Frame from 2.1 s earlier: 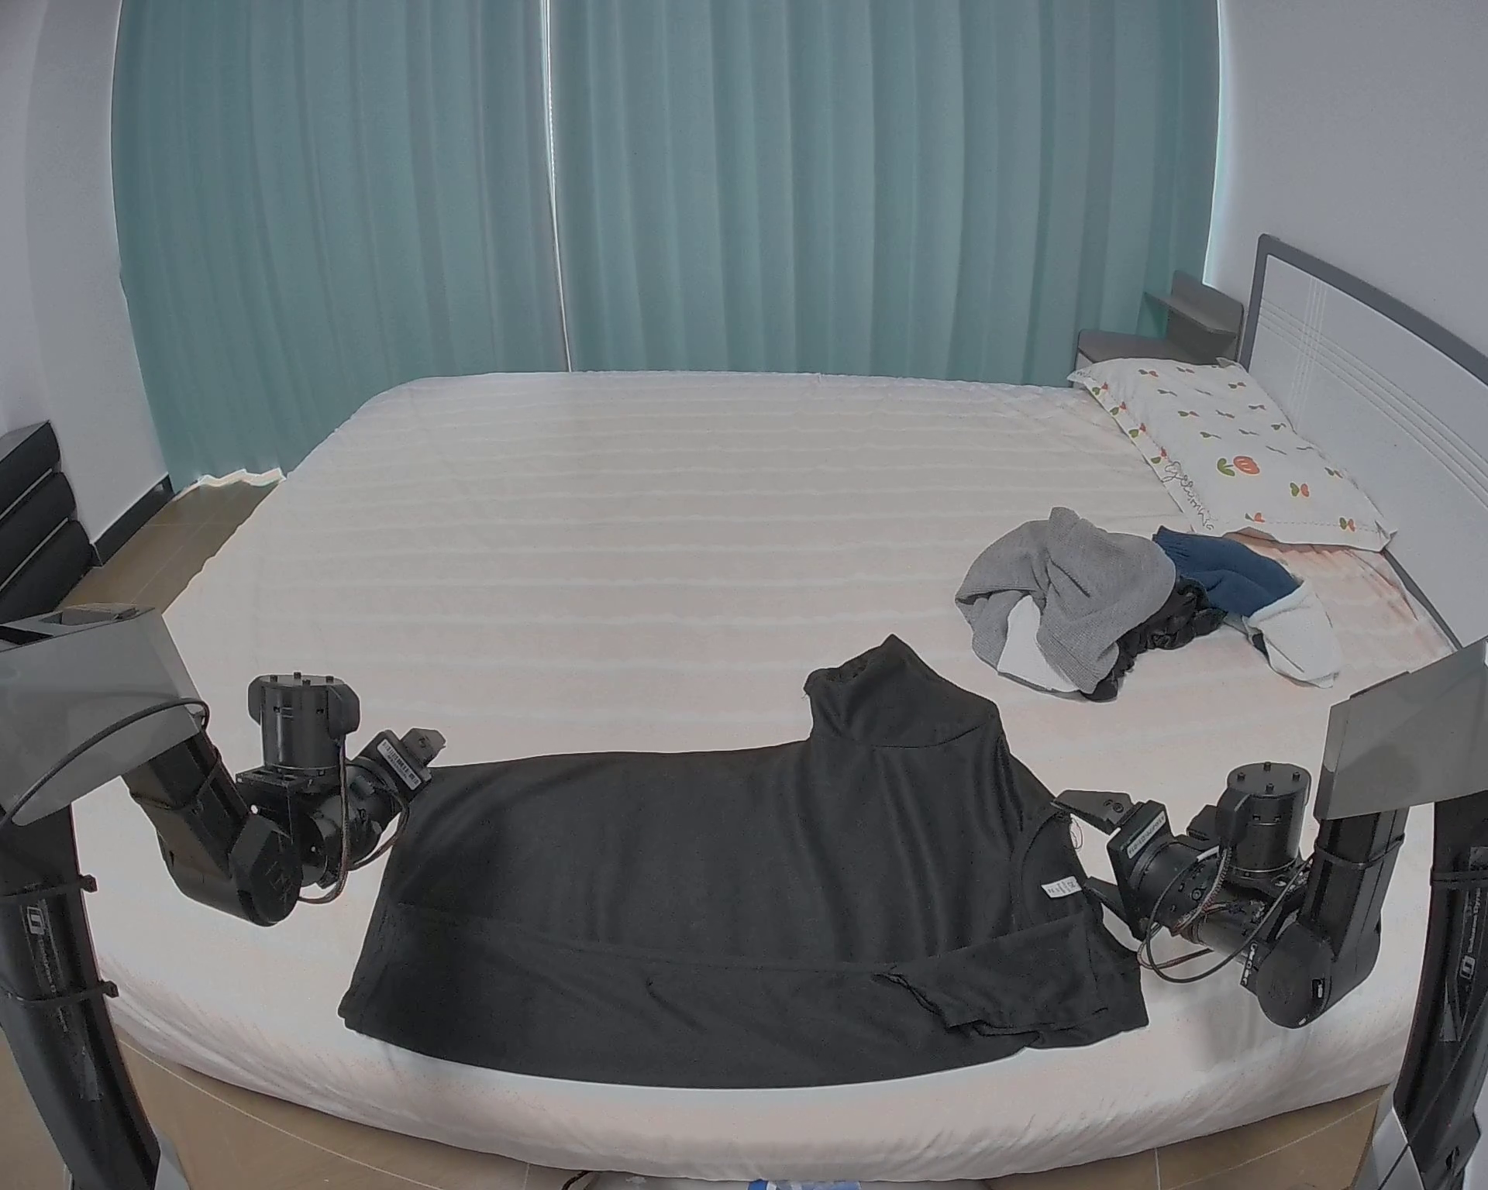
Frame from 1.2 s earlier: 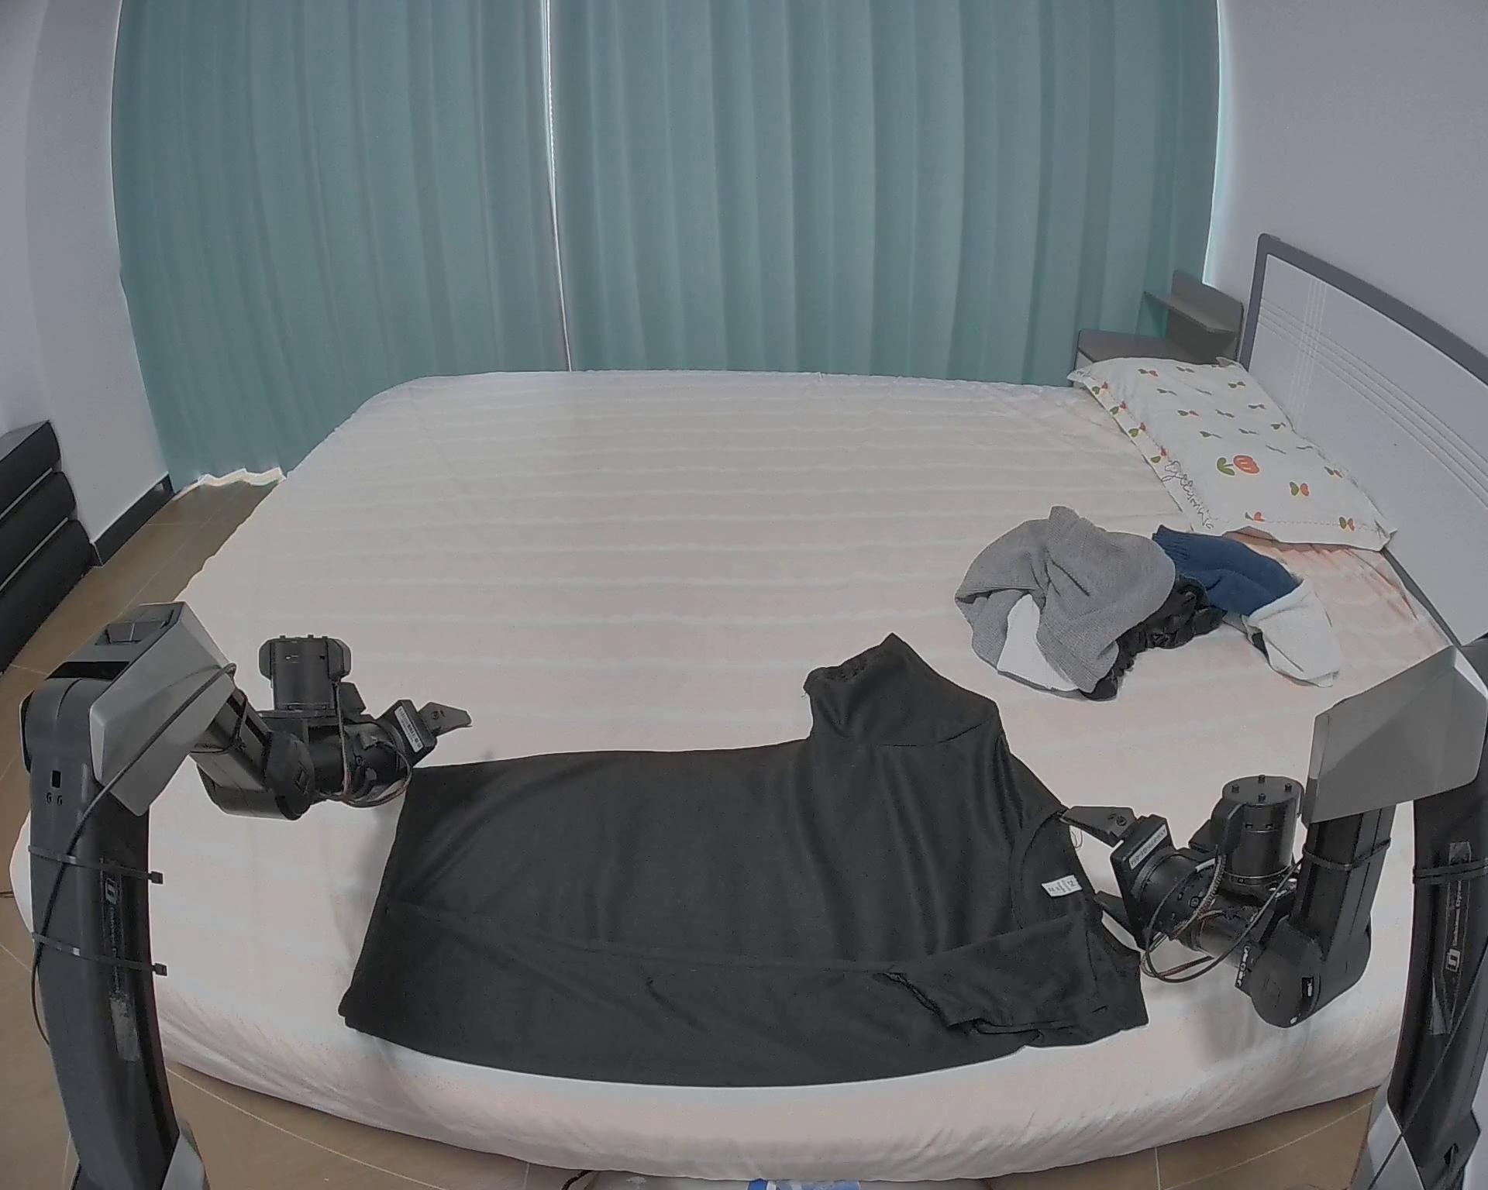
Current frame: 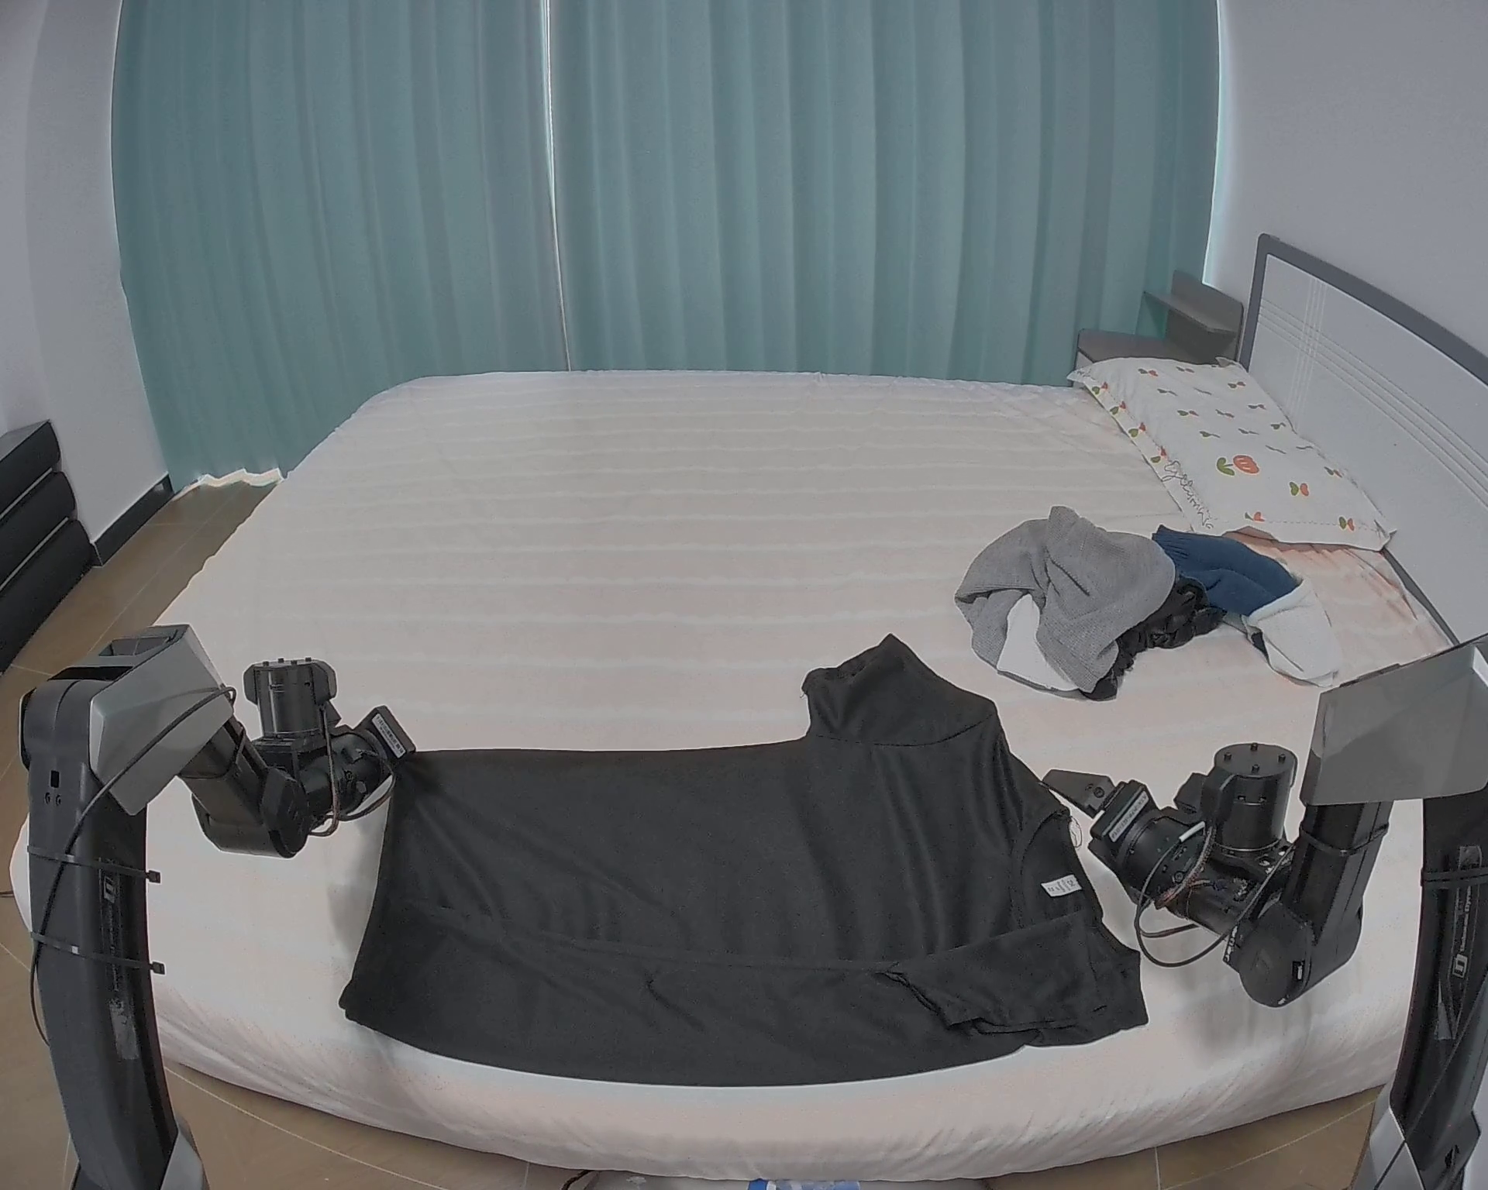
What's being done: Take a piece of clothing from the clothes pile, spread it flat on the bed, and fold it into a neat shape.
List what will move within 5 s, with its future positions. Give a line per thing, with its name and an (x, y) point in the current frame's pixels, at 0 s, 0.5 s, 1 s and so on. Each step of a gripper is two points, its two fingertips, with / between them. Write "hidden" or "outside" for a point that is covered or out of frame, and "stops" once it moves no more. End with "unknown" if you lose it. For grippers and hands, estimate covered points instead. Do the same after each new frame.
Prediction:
robot's left gripper: (404, 746)/(407, 743) (403, 758)/(407, 755) (406, 769)/(410, 766) (406, 766)/(410, 763) (405, 762)/(408, 759) (394, 737)/(397, 734) (388, 721)/(392, 718) (389, 733)/(393, 729) (388, 755)/(393, 753) (385, 784)/(389, 781) (389, 706)/(393, 702)
robot's right gripper: (1053, 768)/(1095, 835) (995, 694)/(1059, 743) (956, 656)/(1023, 698) (952, 675)/(1008, 708) (994, 686)/(998, 689) (1020, 644)/(1024, 647) (1033, 635)/(1036, 638) (1035, 661)/(1038, 664) (1053, 737)/(1056, 739) (1065, 750)/(1069, 752) (1055, 648)/(1058, 650)

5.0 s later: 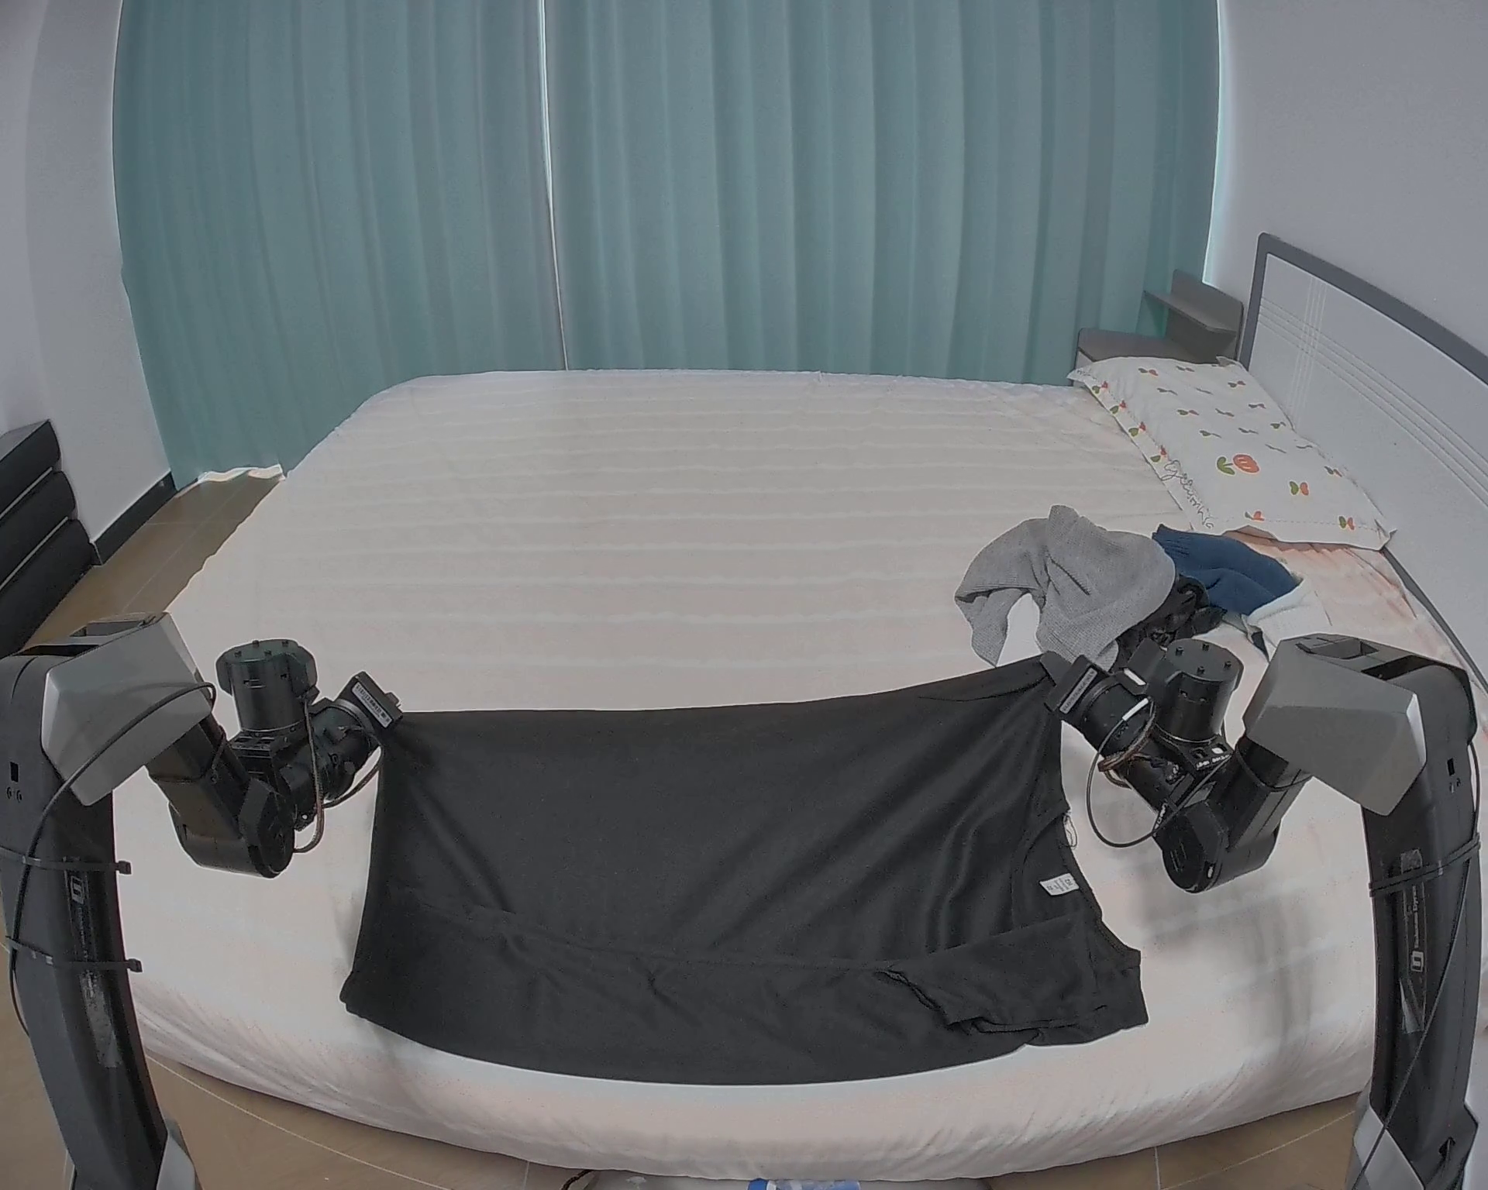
black T-shirt: (746, 874) (751, 913) (753, 944) stops
robot's left gripper: (389, 706)/(393, 702) (390, 765)/(395, 762) (369, 839)/(374, 837) (365, 892)/(370, 891) (365, 901)/(371, 900) (321, 899)/(400, 885) (328, 852)/(391, 807) (379, 859)/(443, 813) (372, 830)/(375, 827) (369, 835)/(377, 825) (385, 861)/(438, 810)
robot's right gripper: (1055, 648)/(1058, 650) (1060, 746)/(1064, 748) (1075, 836)/(1079, 837) (1075, 887)/(1079, 889) (1086, 907)/(1090, 908) (1068, 873)/(1131, 900) (1084, 812)/(1130, 864) (1072, 823)/(1114, 879) (1071, 833)/(1112, 890) stops

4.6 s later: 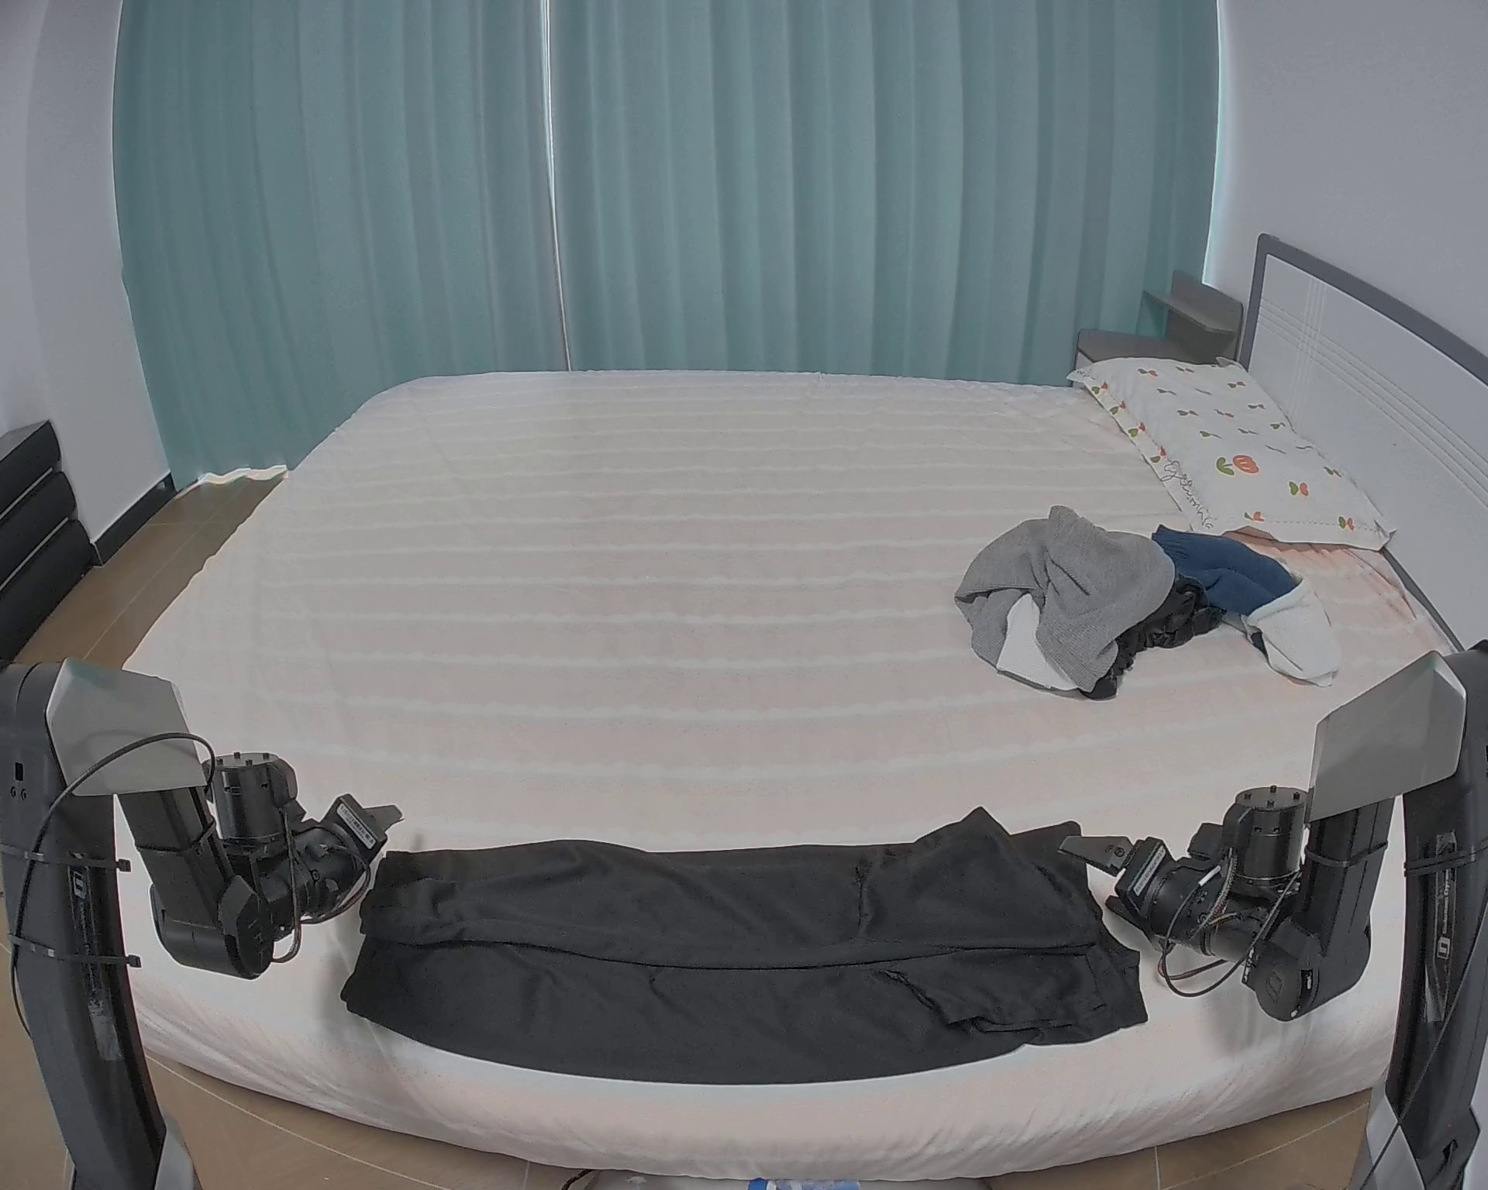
robot's left gripper: (373, 846)/(395, 816) (385, 863)/(440, 815) (384, 841)/(387, 838) (372, 835)/(375, 832) (374, 839)/(377, 835) (375, 839)/(378, 835) (372, 838)/(375, 835) (386, 848)/(388, 844) (457, 875)/(460, 872) (418, 947)/(423, 946) (372, 927)/(378, 926)
robot's right gripper: (1069, 836)/(1110, 892) (1068, 836)/(1110, 892) (1069, 832)/(1110, 889) (1071, 815)/(1109, 875) (1061, 796)/(1098, 855) (1075, 807)/(1077, 810) (1072, 799)/(1089, 826) (1081, 783)/(1110, 850) stops

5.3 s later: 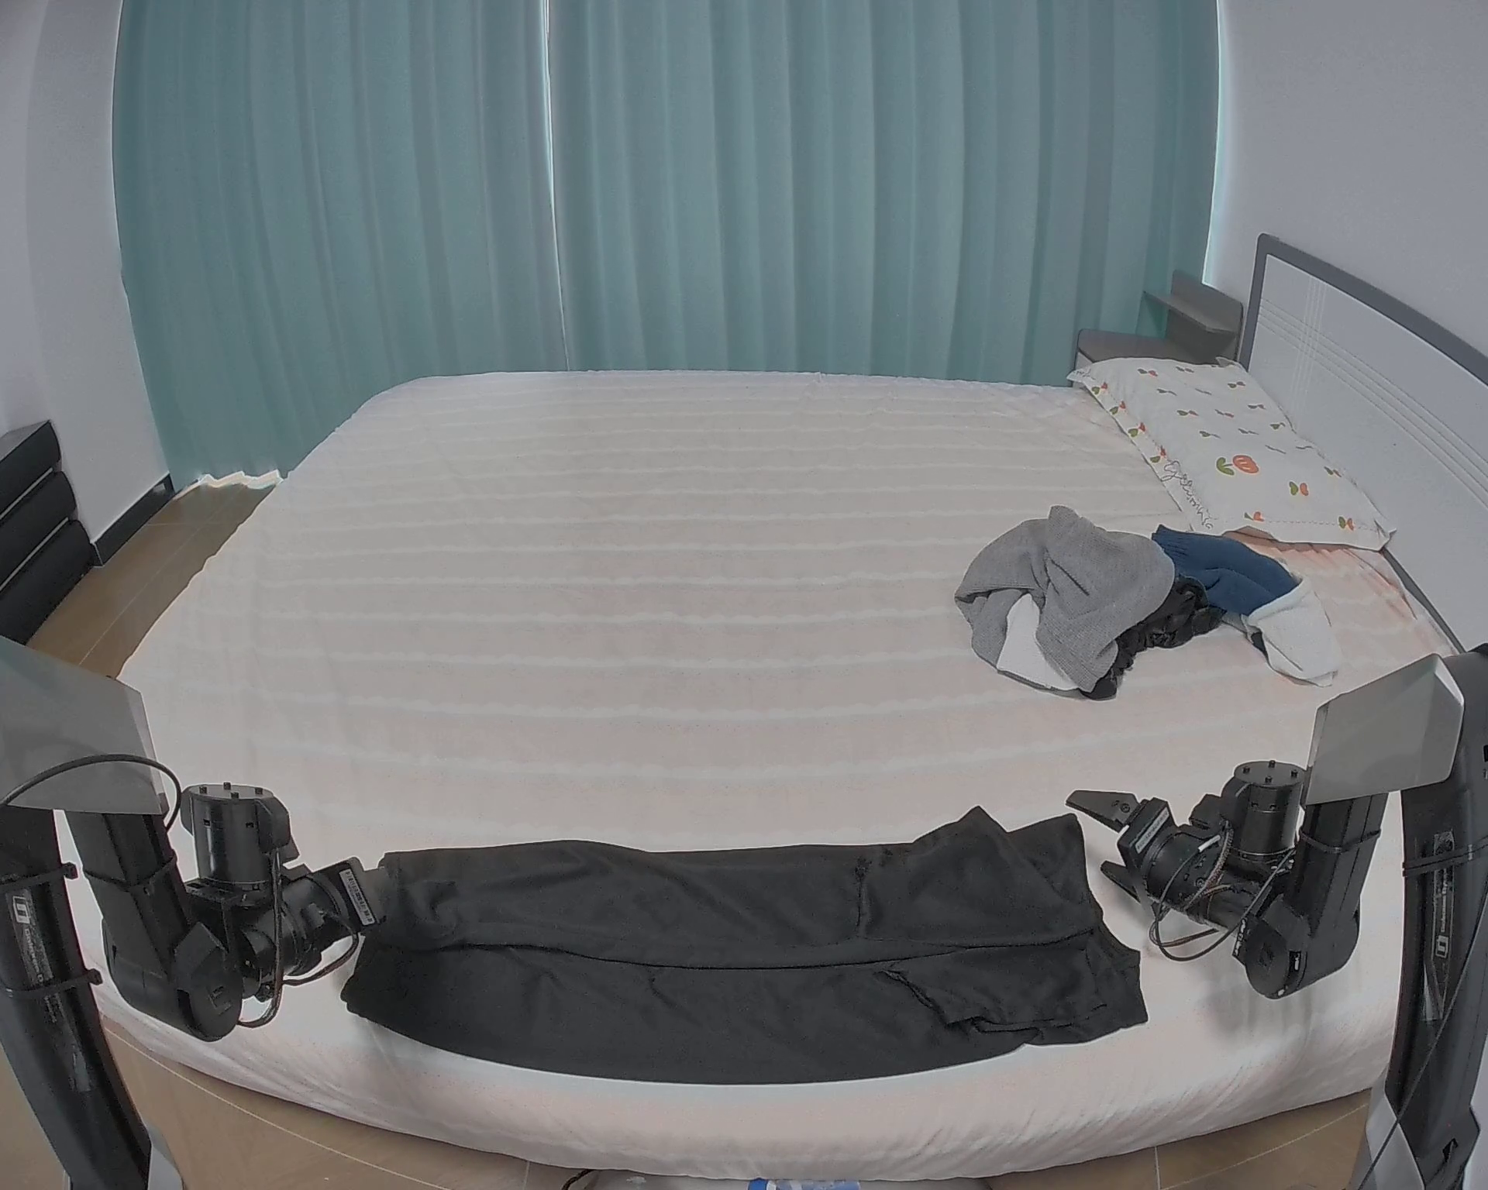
robot's left gripper: (342, 893)/(383, 879) (348, 908)/(423, 873) (385, 901)/(399, 894) (367, 861)/(371, 858) (372, 843)/(376, 839) (375, 834)/(378, 829) (374, 832)/(378, 828) (373, 832)/(377, 828) (360, 775)/(363, 770) (357, 808)/(361, 804) (367, 908)/(372, 907)
robot's right gripper: (1076, 790)/(1107, 856) (1074, 792)/(1106, 857) (1084, 782)/(1117, 848) (1059, 786)/(1104, 855) (1018, 829)/(1078, 894) (1035, 847)/(1099, 912) (1024, 858)/(1090, 921) (1058, 884)/(1061, 888) (1087, 735)/(1090, 739) (1091, 805)/(1093, 809) (1088, 875)/(1092, 878)

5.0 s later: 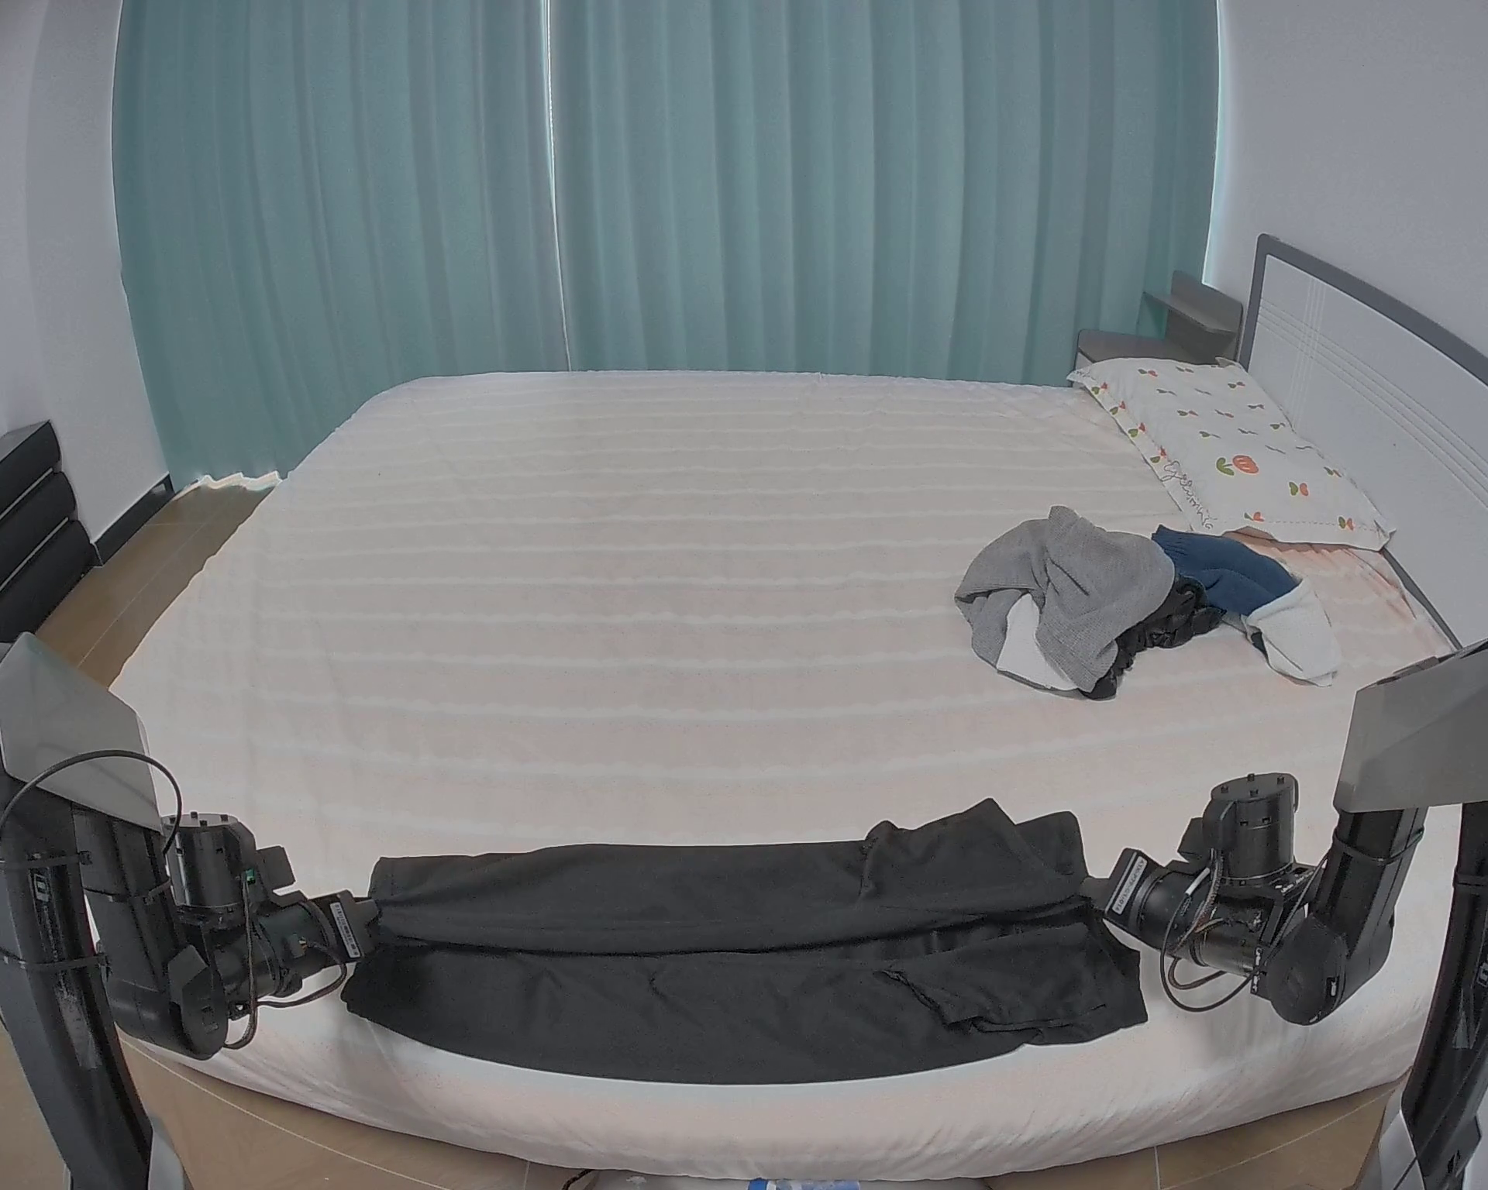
robot's left gripper: (367, 908)/(372, 907) (339, 930)/(410, 915) (354, 882)/(415, 833) (390, 869)/(422, 847) (386, 838)/(390, 835) (383, 835)/(395, 823) (344, 890)/(402, 832) (347, 914)/(417, 864) (373, 893)/(377, 891) (353, 834)/(357, 831) (350, 785)/(353, 781)
robot's right gripper: (1088, 875)/(1092, 878) (1067, 884)/(1108, 908) (1080, 809)/(1136, 866) (1077, 806)/(1121, 872) (1072, 815)/(1117, 880) (1065, 825)/(1111, 888) (1065, 828)/(1110, 893) (1063, 829)/(1108, 895) (1065, 824)/(1110, 890) (1055, 801)/(1100, 869) (1017, 839)/(1075, 904)

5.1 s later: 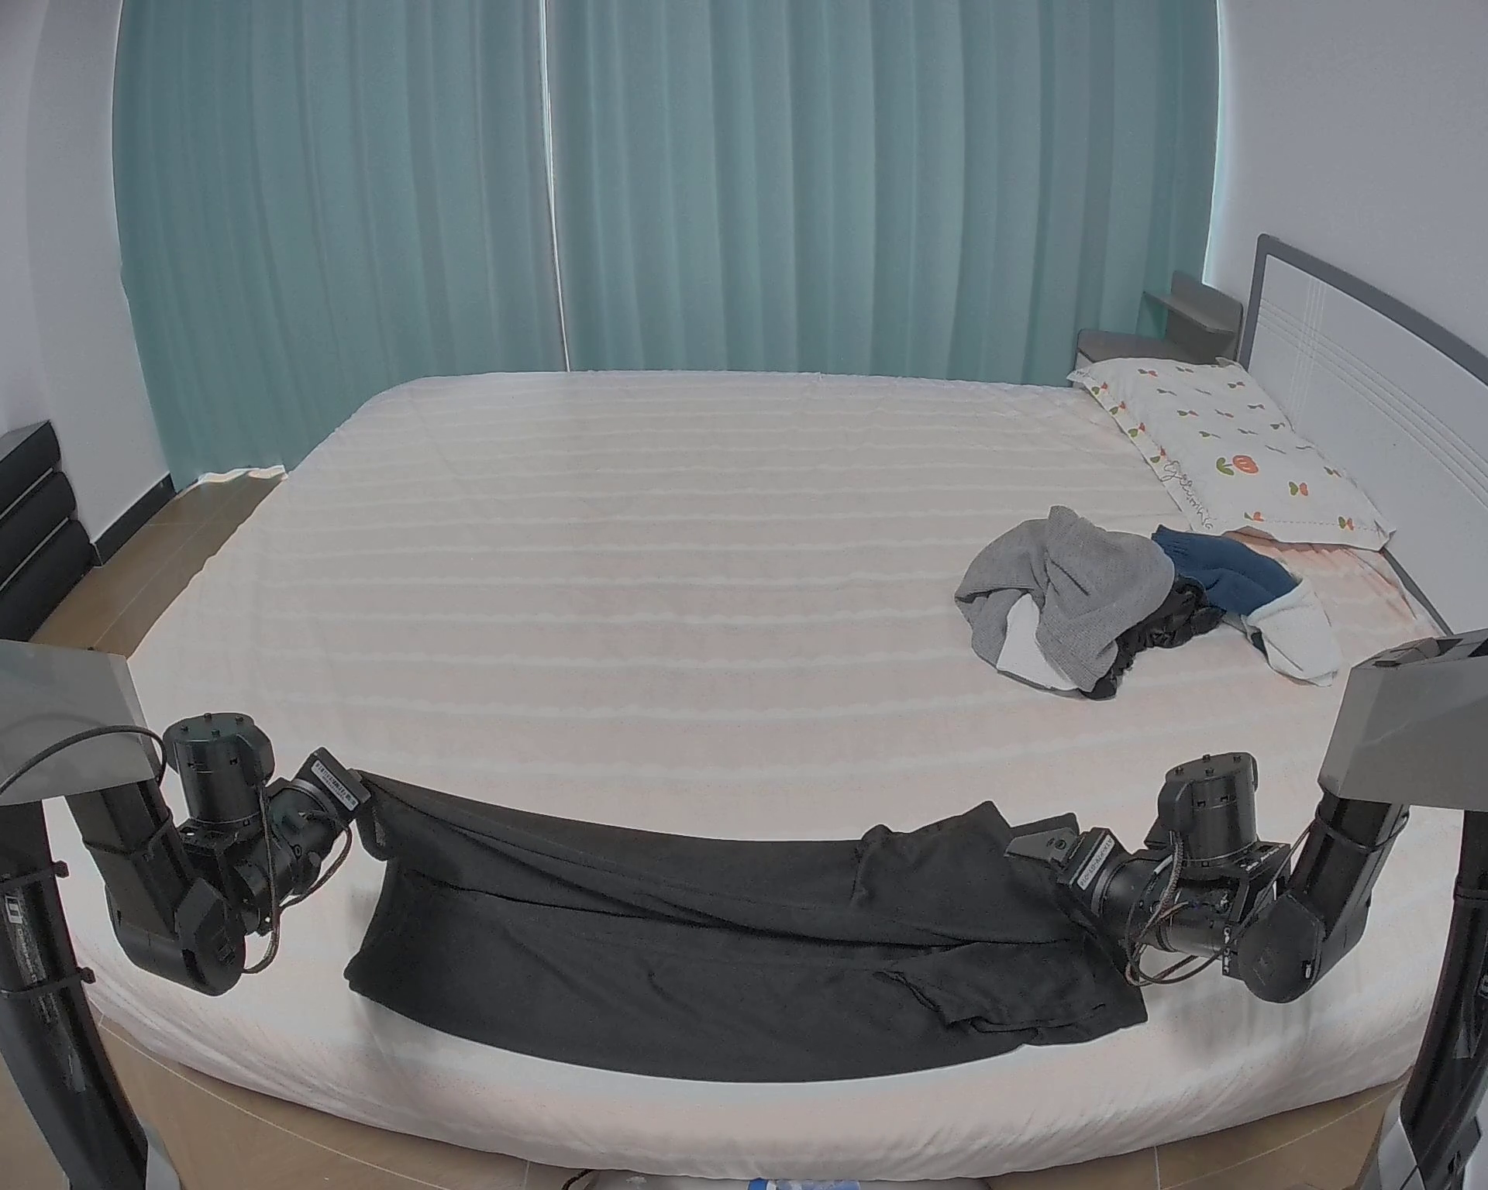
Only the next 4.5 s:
robot's right gripper: (1017, 837)/(1076, 903) (1029, 857)/(1097, 917) (1015, 877)/(1085, 933) (1052, 888)/(1055, 891) (1057, 901)/(1061, 904) (1045, 820)/(1111, 881) (985, 864)/(1055, 924) (969, 859)/(1034, 927) (993, 873)/(1024, 904) (1010, 850)/(1013, 854)

